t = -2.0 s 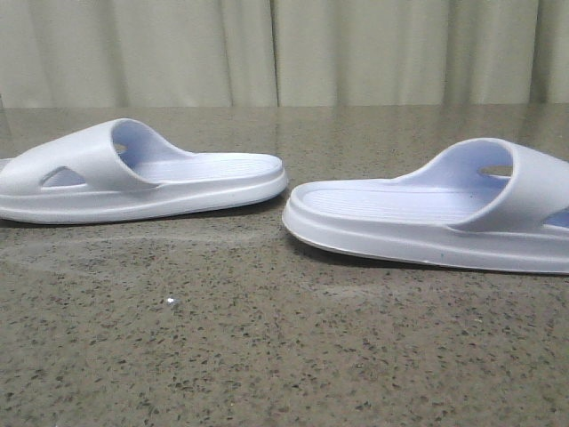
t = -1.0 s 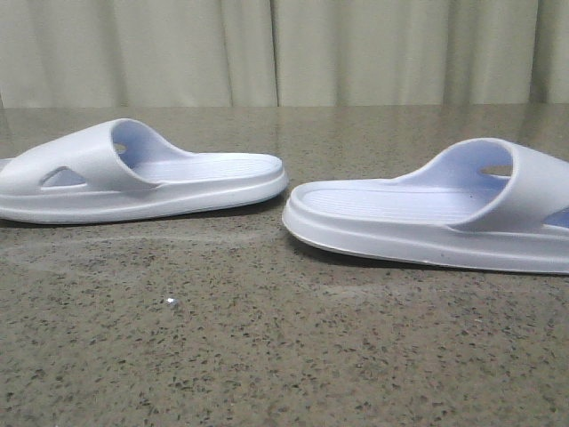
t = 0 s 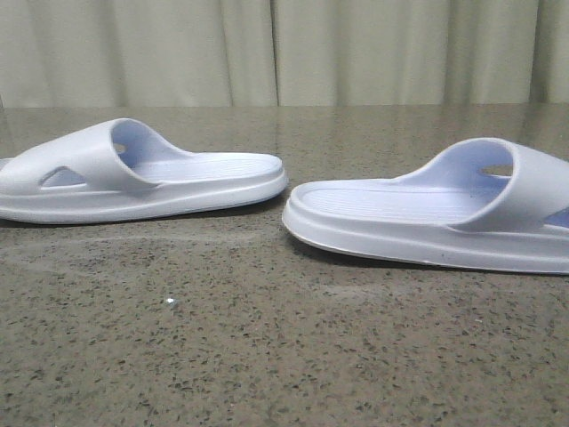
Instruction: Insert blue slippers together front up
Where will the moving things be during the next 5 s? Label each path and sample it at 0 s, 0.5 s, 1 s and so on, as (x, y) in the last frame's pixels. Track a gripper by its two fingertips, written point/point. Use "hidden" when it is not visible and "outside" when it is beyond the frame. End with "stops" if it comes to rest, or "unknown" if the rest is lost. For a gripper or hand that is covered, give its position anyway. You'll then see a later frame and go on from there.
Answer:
pale blue slipper: (135, 178) (135, 178) (135, 178) (135, 178) (135, 178) (135, 178) (135, 178) (135, 178) (146, 159) (162, 121) (169, 15)
left gripper: outside outside outside outside outside outside (4, 126)/(0, 194) (37, 124)/(9, 203) (16, 155)/(14, 191) (36, 125)/(24, 156) outside

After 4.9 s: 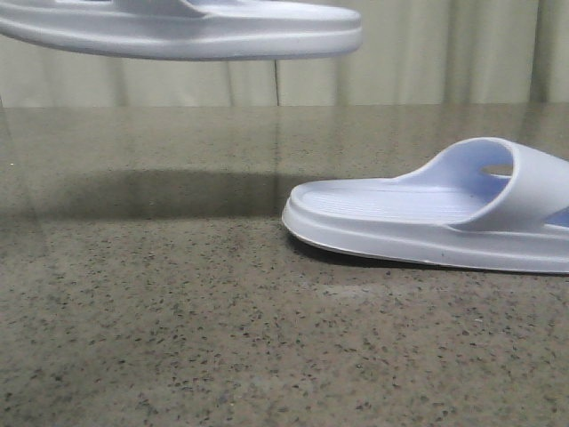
pale blue slipper: (169, 16) (171, 12) (172, 9) (172, 9) (172, 9) (174, 8) (179, 5) (195, 6) (225, 7) (224, 15) (209, 32)
pale blue slipper: (458, 213) (458, 213) (458, 213) (457, 213) (459, 191) (489, 117) hidden hidden (462, 2) (427, 3) (396, 5)

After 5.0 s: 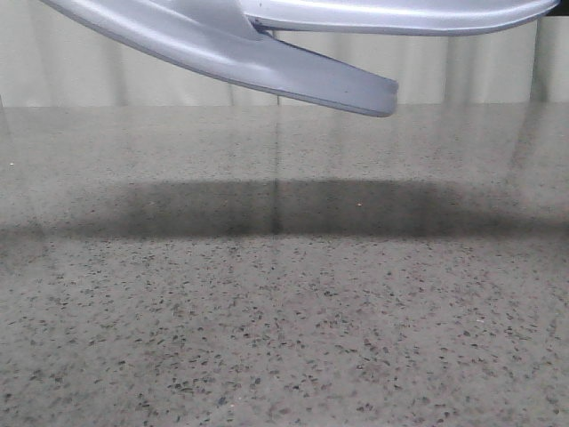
pale blue slipper: (209, 32) (212, 37) (212, 40) (198, 77) (186, 124) (182, 161) (181, 185) stops
pale blue slipper: (396, 5) (396, 9) (388, 7) (367, 44) (343, 95) (322, 126) (307, 125) (306, 127) (308, 130) (312, 136) (312, 137)
left gripper: outside outside (44, 0)/(27, 12) (50, 13)/(29, 44) (57, 57)/(34, 96) (60, 104)/(33, 144) (50, 110)/(9, 181) outside outside outside outside
right gripper: (541, 0)/(542, 12) (534, 3)/(534, 38) outside outside outside outside outside outside outside outside outside

